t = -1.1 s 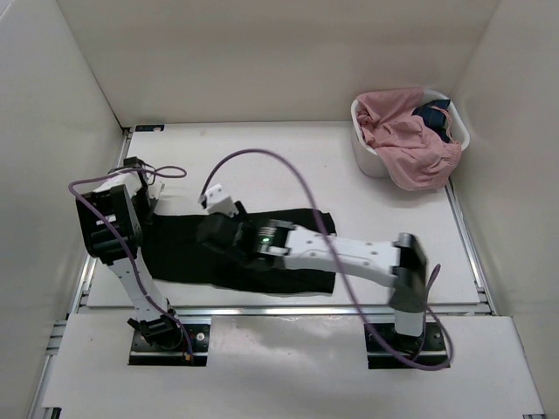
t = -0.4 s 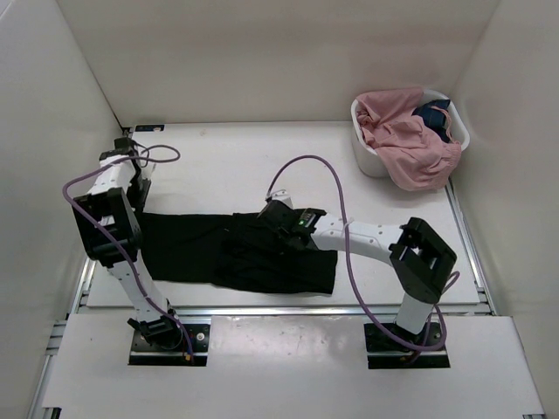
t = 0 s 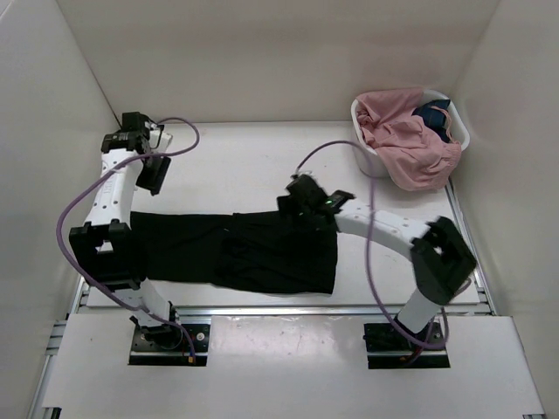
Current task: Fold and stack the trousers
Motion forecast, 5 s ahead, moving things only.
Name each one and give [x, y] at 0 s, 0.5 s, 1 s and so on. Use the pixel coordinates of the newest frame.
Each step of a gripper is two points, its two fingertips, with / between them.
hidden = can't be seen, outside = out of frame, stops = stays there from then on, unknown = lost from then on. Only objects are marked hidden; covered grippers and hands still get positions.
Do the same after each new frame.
black trousers: [239, 251] [239, 251] [245, 251] [294, 237] [293, 235] [278, 236] [272, 238] [269, 241] [269, 239] [267, 238] [266, 236]
robot's left gripper: [133, 187]/[152, 194] [138, 222]/[157, 227] [123, 234]/[143, 238] [161, 228]/[177, 234] [211, 224]/[220, 228] [221, 230]/[221, 230] [220, 230]/[221, 230] [177, 211]/[189, 214] [236, 189]/[250, 207] [231, 202]/[231, 202] [211, 187]/[228, 198]
robot's right gripper: [283, 228]/[310, 225] [322, 249]/[346, 257] [327, 256]/[327, 256] [379, 207]/[379, 207] [289, 205]/[289, 205] [253, 215]/[253, 215] [230, 224]/[230, 224] [216, 220]/[239, 217] [310, 235]/[337, 240] [322, 268]/[323, 268] [317, 271]/[327, 272]

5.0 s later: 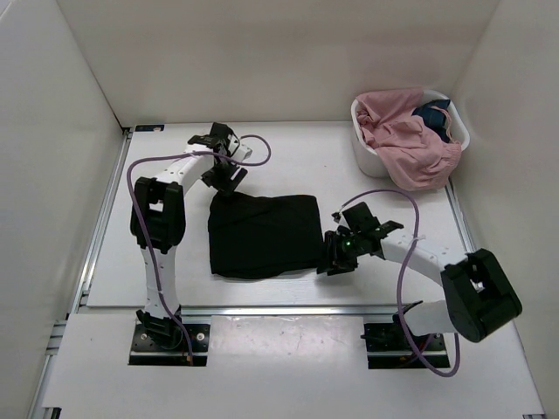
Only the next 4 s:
black trousers: [266, 236] [266, 236] [262, 228] stops
robot's left gripper: [211, 187]/[228, 198] [197, 187]/[216, 197] [213, 201]/[216, 202] [207, 185]/[218, 188] [198, 236]/[213, 239] [213, 253]/[214, 253] [174, 227]/[197, 233] [91, 238]/[125, 233] [85, 239]/[120, 232]
robot's right gripper: [317, 271]/[327, 272] [315, 221]/[331, 225] [316, 207]/[316, 207] [315, 196]/[328, 204] [315, 236]/[331, 245] [312, 244]/[312, 244] [330, 215]/[354, 225] [401, 214]/[432, 230] [404, 215]/[435, 230]

